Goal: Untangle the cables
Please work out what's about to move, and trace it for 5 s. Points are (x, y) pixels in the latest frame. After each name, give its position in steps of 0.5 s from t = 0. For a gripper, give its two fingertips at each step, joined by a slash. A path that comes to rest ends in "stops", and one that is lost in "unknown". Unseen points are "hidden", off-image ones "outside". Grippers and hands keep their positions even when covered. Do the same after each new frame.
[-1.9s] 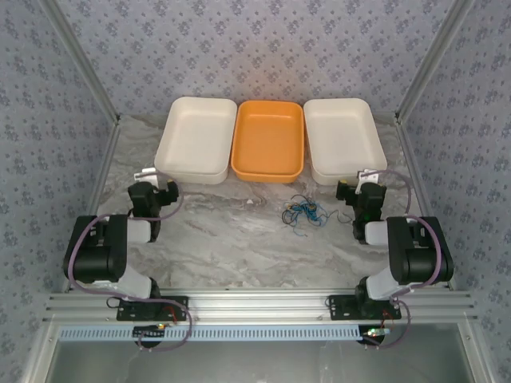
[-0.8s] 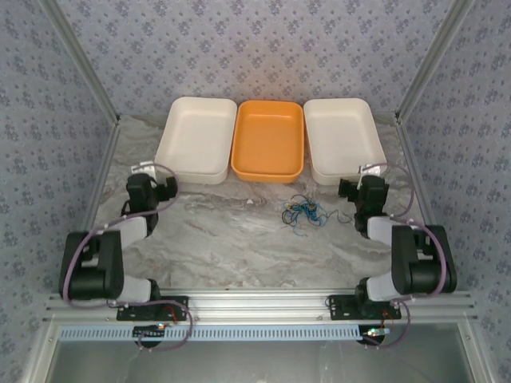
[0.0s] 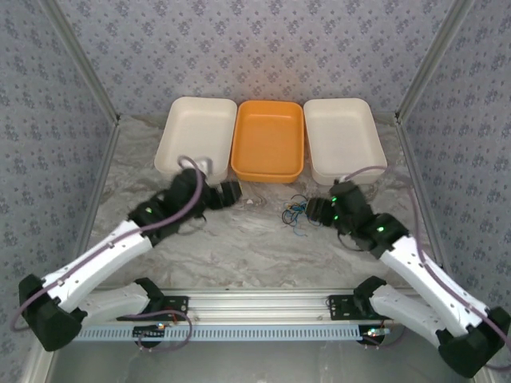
black cable: (313, 213) (313, 213) (310, 213) (290, 206) (273, 208) (267, 210) (259, 213) (252, 216) (247, 218) (239, 220) (231, 224)
blue cable: (306, 214) (306, 214) (303, 214) (286, 208) (270, 208) (262, 208) (254, 208) (248, 210) (243, 212) (235, 216) (224, 223)
tangled blue, black and yellow cables: (300, 212) (300, 212) (299, 212) (285, 205) (269, 205) (260, 205) (251, 205) (245, 206) (240, 208) (232, 211) (223, 219)
robot's left gripper: (213, 190)/(236, 185) (237, 242)/(256, 241) (239, 237)/(258, 236) (244, 225)/(267, 215) (254, 217)/(269, 196) (256, 206)/(256, 204) (249, 190)/(250, 190) (240, 192)/(242, 192) (241, 193)/(242, 192) (234, 194)/(235, 194) (217, 205)/(219, 205)
robot's right gripper: (312, 205)/(328, 210) (302, 214)/(319, 223) (300, 210)/(314, 214) (294, 208)/(294, 208) (277, 214)/(278, 214) (269, 222)/(270, 222) (261, 209)/(262, 209) (258, 218)/(266, 216) (248, 211)/(252, 210) (254, 198)/(255, 198) (268, 229)/(279, 227)

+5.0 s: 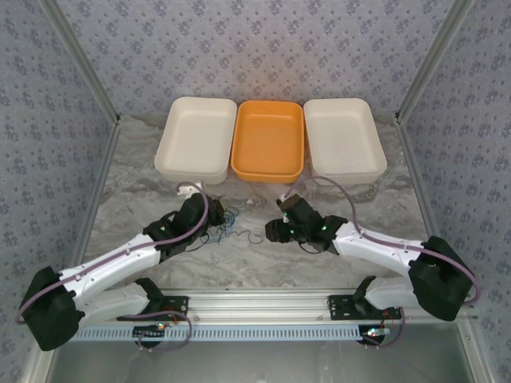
black cable: (231, 224) (229, 224) (224, 224) (220, 222) (218, 217) (217, 211) (236, 202) (255, 193) (267, 186) stops
blue cable: (224, 223) (224, 221) (222, 222) (215, 221) (207, 218) (198, 215) (201, 219) (204, 222) (203, 225) (196, 224) (185, 227)
tangled blue, black and yellow cables: (223, 219) (222, 218) (219, 219) (212, 218) (203, 215) (194, 212) (196, 216) (197, 220) (196, 222) (190, 222) (180, 225)
robot's left gripper: (217, 205)/(219, 205) (215, 203)/(216, 202) (212, 206)/(213, 206) (214, 206)/(216, 205) (201, 204)/(202, 204) (183, 197)/(184, 196) (181, 205)/(182, 204) (181, 210)/(182, 209) (181, 208)/(183, 207) (179, 207)/(180, 206) (155, 217)/(156, 216)
robot's right gripper: (268, 229)/(279, 228) (244, 232)/(258, 229) (235, 249)/(248, 237) (220, 242)/(233, 228) (233, 230)/(233, 229) (261, 219)/(262, 218) (305, 192)/(305, 191) (329, 166)/(330, 166) (347, 150)/(348, 150) (337, 170)/(337, 170) (387, 143)/(387, 143)

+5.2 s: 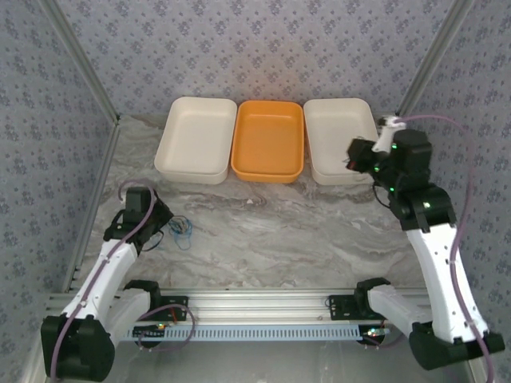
black cable: (267, 188) (271, 203) (274, 218) (278, 227) (286, 227) (288, 227) (291, 225) (295, 221) (272, 217) (259, 217) (256, 217)
blue cable: (180, 231) (190, 231) (199, 232) (204, 232) stops
tangled blue, black and yellow cables: (176, 227) (185, 228) (195, 229) (200, 229) stops
robot's left gripper: (163, 212)/(164, 211) (200, 212)/(201, 211) (166, 221)/(183, 208) (199, 218)/(212, 210) (228, 239)/(241, 226) (229, 241)/(237, 226) (231, 237)/(234, 230) (238, 206)/(238, 205) (201, 145)/(202, 145) (200, 155)/(200, 155) (196, 154)/(197, 154)
robot's right gripper: (353, 143)/(353, 143) (321, 134)/(321, 134) (321, 188)/(322, 188) (342, 194)/(343, 194) (355, 198)/(356, 199) (358, 198)/(358, 198) (357, 200)/(358, 200) (352, 200)/(353, 200) (315, 218)/(315, 218) (296, 215)/(309, 213) (330, 225)/(336, 228)

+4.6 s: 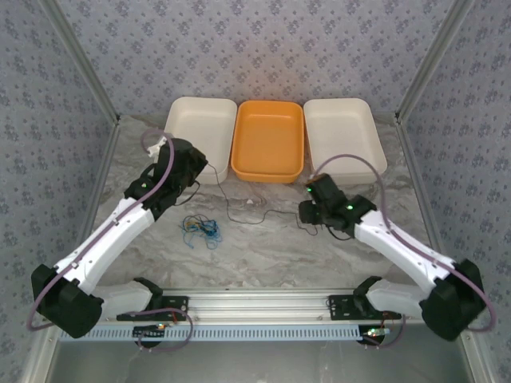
black cable: (256, 217) (256, 217) (256, 216) (255, 216) (254, 215) (252, 215) (249, 215) (240, 212) (246, 195) stops
robot's left gripper: (198, 155)/(198, 155) (196, 154)/(197, 154) (196, 155)/(196, 155) (195, 154)/(195, 154) (193, 155)/(193, 154) (191, 154)/(191, 154) (188, 154)/(188, 154) (166, 156)/(166, 156) (130, 161)/(131, 161) (112, 179)/(113, 179) (107, 185)/(108, 184)
robot's right gripper: (305, 211)/(318, 210) (327, 224)/(333, 227) (320, 212)/(328, 218) (319, 211)/(323, 217) (320, 209)/(325, 218) (313, 215)/(318, 224) (313, 218)/(315, 224) (317, 219)/(317, 219) (357, 176)/(357, 176) (383, 170)/(384, 171) (383, 169)/(383, 169)

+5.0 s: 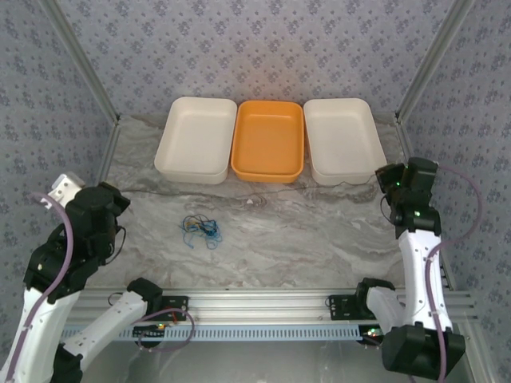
black cable: (249, 194) (216, 176) (182, 158) (184, 156) (193, 157) (198, 156) stops
blue cable: (204, 232) (204, 232) (204, 232) (204, 232) (204, 232) (204, 232) (204, 232) (205, 232) (203, 228) (199, 218) (196, 212)
tangled blue, black and yellow cables: (200, 229) (200, 229) (200, 229) (200, 229) (200, 229) (200, 229) (200, 229) (201, 228) (198, 223) (192, 213) (188, 206)
robot's left gripper: (107, 185)/(108, 185) (140, 140)/(140, 139) (119, 119)/(119, 119) (157, 127)/(158, 127) (172, 121)/(172, 120) (171, 125)/(188, 108) (168, 165)/(179, 155) (177, 233)/(190, 221) (188, 222)/(188, 222) (179, 205)/(179, 204) (161, 199)/(162, 198)
robot's right gripper: (384, 169)/(384, 170) (269, 114)/(269, 114) (213, 88)/(213, 88) (212, 122)/(213, 123) (212, 117)/(222, 121) (239, 129)/(251, 132) (241, 201)/(254, 199) (216, 237)/(228, 233) (219, 232)/(225, 231) (247, 226)/(247, 226) (311, 189)/(312, 189)

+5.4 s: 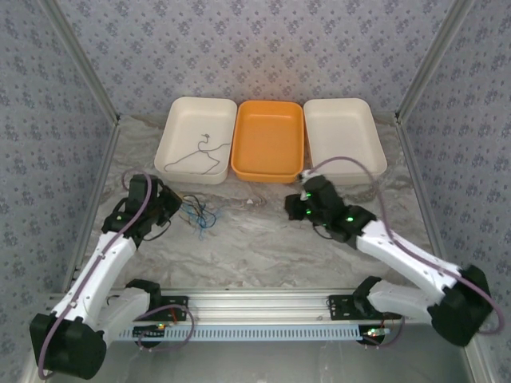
blue cable: (201, 217) (201, 199) (201, 186) (202, 192) (204, 194) (206, 196) (209, 197) (219, 194) (249, 191) (260, 188) (294, 182)
tangled blue, black and yellow cables: (196, 211) (198, 190) (200, 175) (201, 178) (200, 184) (198, 190) (196, 195) (191, 195) (192, 207) (196, 215) (185, 220)
robot's left gripper: (177, 200)/(177, 199) (180, 178)/(181, 178) (182, 159)/(182, 159) (184, 162)/(185, 161) (184, 163)/(185, 163) (173, 164)/(173, 164) (173, 186)/(173, 185) (169, 185)/(169, 185) (170, 194)/(170, 194) (166, 204)/(166, 204) (159, 212)/(159, 211)
robot's right gripper: (288, 200)/(290, 200) (238, 214)/(248, 214) (231, 217)/(243, 208) (217, 207)/(230, 192) (211, 193)/(211, 193) (234, 192)/(234, 192) (262, 187)/(262, 187) (275, 185)/(276, 185) (329, 162)/(329, 162) (340, 156)/(341, 156) (380, 135)/(381, 135)

